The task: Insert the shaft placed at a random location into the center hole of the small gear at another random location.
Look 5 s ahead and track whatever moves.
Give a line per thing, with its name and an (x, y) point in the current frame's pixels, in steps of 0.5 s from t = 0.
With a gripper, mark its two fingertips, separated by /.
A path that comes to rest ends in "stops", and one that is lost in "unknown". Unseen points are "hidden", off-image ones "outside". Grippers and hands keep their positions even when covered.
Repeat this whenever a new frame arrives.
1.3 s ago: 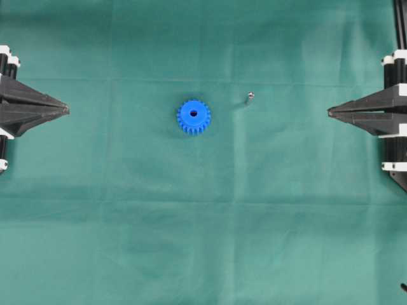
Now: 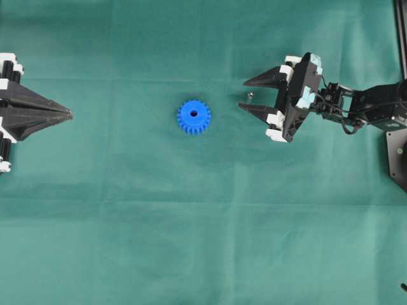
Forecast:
small metal shaft: (250, 98) (251, 94) (252, 91) (252, 88) (212, 98) (191, 104) (193, 109) (194, 110) stops
robot's right gripper: (239, 107)/(248, 80) (245, 98)/(248, 88) (245, 95)/(249, 85) (245, 91)/(248, 80) (204, 101)/(207, 90) (181, 107)/(183, 96) (183, 112)/(185, 102) (183, 114)/(185, 103) (185, 116)/(187, 105) (184, 118)/(187, 103) (182, 122)/(189, 85)

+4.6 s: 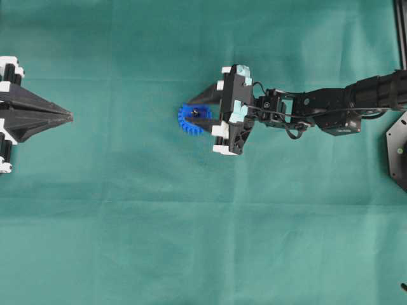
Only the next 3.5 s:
robot's right gripper: (183, 124)/(189, 98) (184, 119)/(191, 80) (222, 116)/(229, 75) (293, 122)/(298, 80) (299, 125)/(304, 83) stops

